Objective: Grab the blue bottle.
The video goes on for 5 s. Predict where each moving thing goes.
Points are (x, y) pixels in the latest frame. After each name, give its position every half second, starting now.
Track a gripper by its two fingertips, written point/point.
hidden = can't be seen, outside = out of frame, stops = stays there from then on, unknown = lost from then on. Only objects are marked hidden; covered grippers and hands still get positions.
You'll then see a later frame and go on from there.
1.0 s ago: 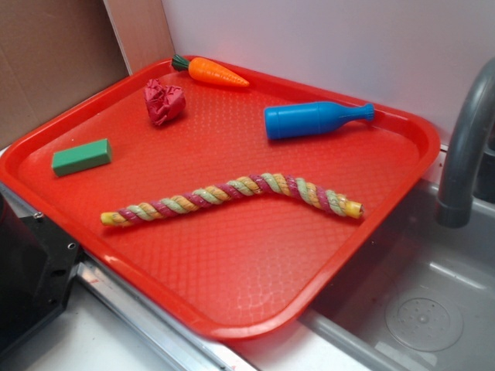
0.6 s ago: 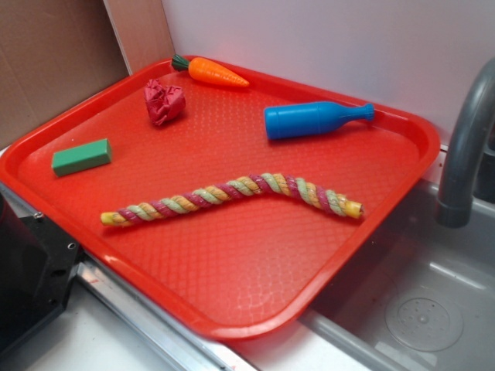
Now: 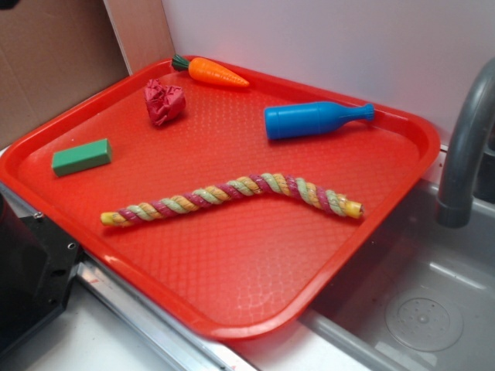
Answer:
blue plastic bottle: (313, 119) (313, 119) (313, 119) (313, 119) (313, 119) (316, 116) (313, 119) (314, 120) (315, 119) (307, 102) (254, 39)
robot's right gripper: outside outside outside/(165, 5) outside/(166, 6) outside/(263, 6) (289, 10)/(297, 35) (300, 95)/(297, 127) (293, 112)/(290, 145) (293, 117)/(293, 145) (290, 126)/(291, 149) (212, 51)/(231, 71)

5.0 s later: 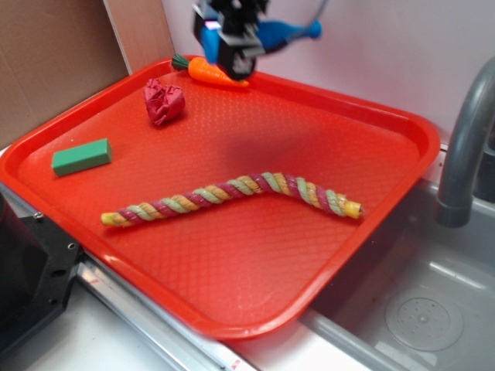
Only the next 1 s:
robot's right gripper: (212, 51)/(231, 71) outside outside

